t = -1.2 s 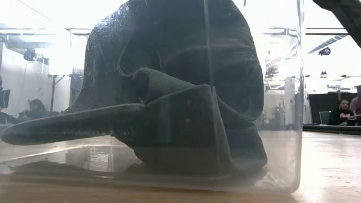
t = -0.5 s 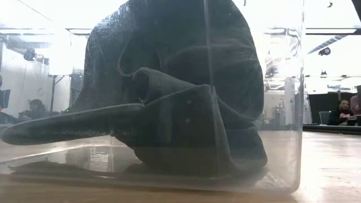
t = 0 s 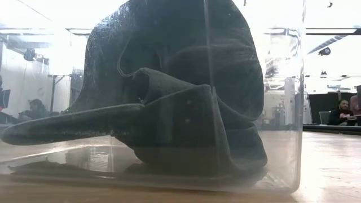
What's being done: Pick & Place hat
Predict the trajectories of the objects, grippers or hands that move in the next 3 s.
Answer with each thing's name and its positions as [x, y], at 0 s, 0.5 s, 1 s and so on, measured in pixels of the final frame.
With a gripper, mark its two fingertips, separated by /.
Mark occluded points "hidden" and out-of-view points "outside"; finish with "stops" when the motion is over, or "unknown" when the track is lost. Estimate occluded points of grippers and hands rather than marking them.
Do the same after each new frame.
robot's left gripper: outside outside outside [104, 10]/[104, 10] [99, 19]/[99, 19] [99, 42]/[99, 42] [99, 63]/[99, 63]
robot's right gripper: outside outside outside [258, 19]/[258, 19] [266, 28]/[266, 28] [274, 48]/[274, 48] [276, 55]/[276, 55]

